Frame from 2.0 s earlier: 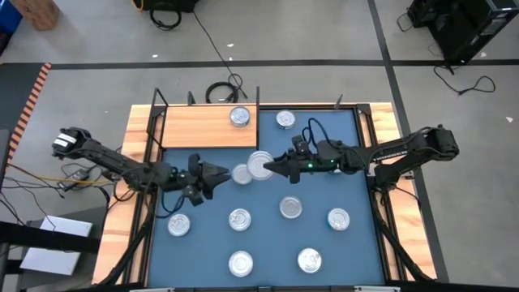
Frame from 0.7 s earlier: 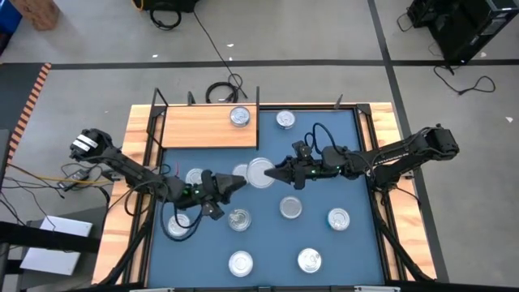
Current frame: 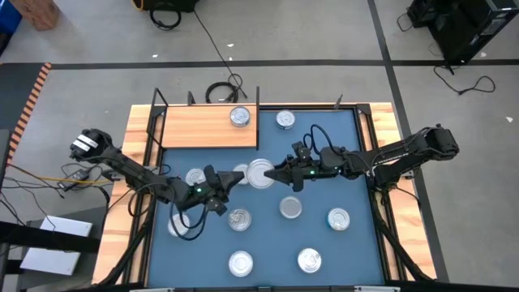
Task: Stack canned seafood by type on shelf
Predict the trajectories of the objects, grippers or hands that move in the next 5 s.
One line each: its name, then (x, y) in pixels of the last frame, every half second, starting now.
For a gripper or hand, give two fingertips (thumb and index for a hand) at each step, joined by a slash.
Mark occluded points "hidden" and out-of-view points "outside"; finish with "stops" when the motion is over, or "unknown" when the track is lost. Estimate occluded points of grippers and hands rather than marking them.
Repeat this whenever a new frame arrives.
large silver can: (261, 174) (262, 174) (261, 174) (261, 174) (261, 174) (256, 166) (244, 145) (228, 126) (212, 117) (198, 112) (190, 114)
robot's left gripper: (243, 174)/(244, 176) (249, 181)/(251, 182) (249, 182)/(252, 180) (252, 172)/(253, 171) (254, 175)/(254, 174) (248, 168)/(248, 168) (236, 146)/(238, 149) (225, 130)/(229, 135) (208, 114)/(211, 119) (196, 115)/(200, 120) (188, 114)/(192, 120)
robot's right gripper: (264, 173)/(264, 170) (265, 173)/(264, 170) (264, 175)/(264, 172) (264, 175)/(264, 172) (264, 175)/(265, 173) (266, 178)/(266, 170) (277, 169)/(276, 159) stops

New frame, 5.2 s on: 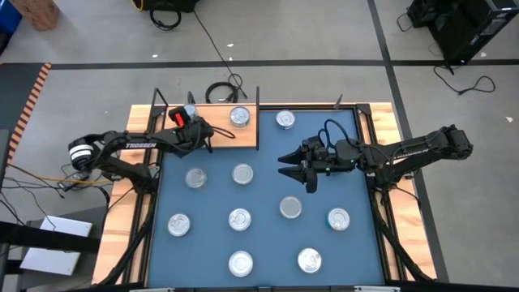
robot's right gripper: (278, 171)/(278, 160) (278, 171)/(278, 160) (278, 171)/(278, 161) (278, 172)/(278, 161) (279, 173)/(278, 165) (273, 168)/(273, 166) (268, 166)/(268, 165) stops

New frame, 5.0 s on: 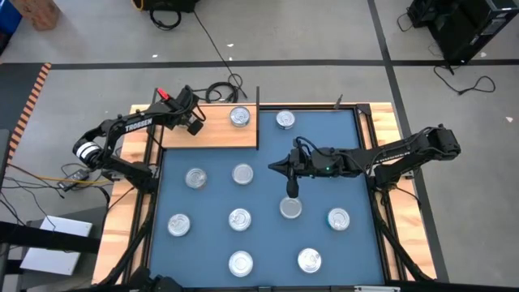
robot's left gripper: (185, 114)/(185, 114) (183, 111)/(183, 111) (186, 112)/(186, 112) (185, 109)/(185, 109) (185, 107)/(185, 107) (196, 104)/(196, 104) (217, 127)/(218, 128) (224, 147)/(224, 147) (226, 151)/(226, 152) (226, 152)/(226, 152) (226, 156)/(226, 156)
robot's right gripper: (269, 167)/(269, 167) (269, 167)/(269, 167) (269, 167)/(269, 167) (269, 167)/(269, 167) (269, 168)/(269, 167) (270, 171)/(271, 170) (283, 187)/(283, 185) (312, 180)/(315, 174) (326, 173)/(330, 168) (329, 174)/(333, 169) (331, 174)/(335, 169)

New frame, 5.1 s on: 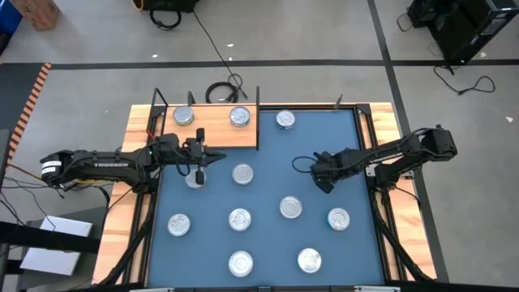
blue-labelled can: hidden hidden hidden (308, 174) (295, 174) (293, 174) (293, 174) (293, 174) (292, 174) (283, 179) (273, 184)
robot's right gripper: (330, 175)/(335, 170) (309, 182)/(311, 179) (322, 172)/(322, 172) (321, 180)/(321, 180) (291, 181)/(292, 178) (291, 188)/(292, 182) (288, 185)/(290, 179) (289, 186)/(291, 177) (289, 186)/(291, 178) (290, 180)/(290, 180) (279, 186)/(279, 186)

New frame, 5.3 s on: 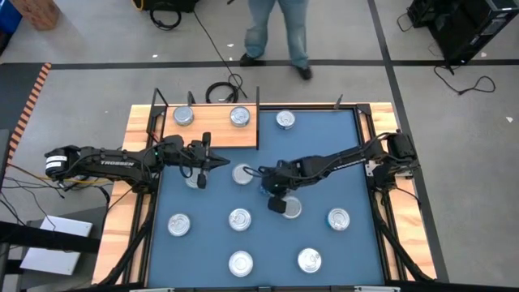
blue-labelled can: (268, 187) (264, 185) (261, 185) (260, 186) (263, 191) (264, 187) (263, 189) (259, 198) (257, 204) stops
human hand on the left: outside outside (309, 30)/(304, 35) (333, 66)/(328, 71) (383, 77)/(378, 82) (425, 124)/(418, 129) (449, 175)/(445, 182) (459, 227)/(460, 236) (465, 262)/(470, 273) outside outside
robot's right gripper: (269, 191)/(269, 191) (261, 191)/(261, 191) (263, 184)/(263, 184) (261, 187)/(261, 187) (264, 191)/(264, 191) (265, 182)/(265, 181) (262, 178)/(264, 173) (261, 187)/(263, 178) (266, 205)/(265, 194) (268, 209)/(265, 202) (268, 212)/(265, 206)

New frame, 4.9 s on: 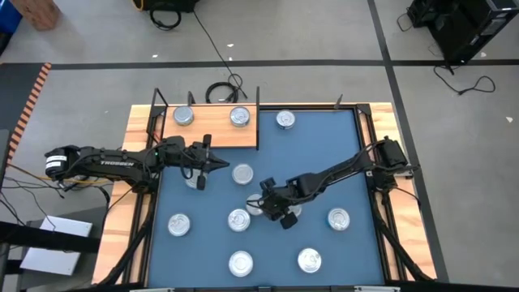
blue-labelled can: (255, 204) (262, 195) (255, 200) (255, 197) (256, 190) (259, 189) (272, 177) hidden (276, 170) (269, 178) (260, 188)
robot's right gripper: (269, 212)/(266, 206) (267, 206)/(267, 205) (258, 205)/(258, 205) (255, 198)/(255, 198) (256, 189)/(256, 189) (258, 191)/(258, 191) (261, 187)/(261, 187) (271, 181)/(271, 176) (273, 181)/(274, 177) (273, 179)/(273, 178) (260, 194)/(260, 194)

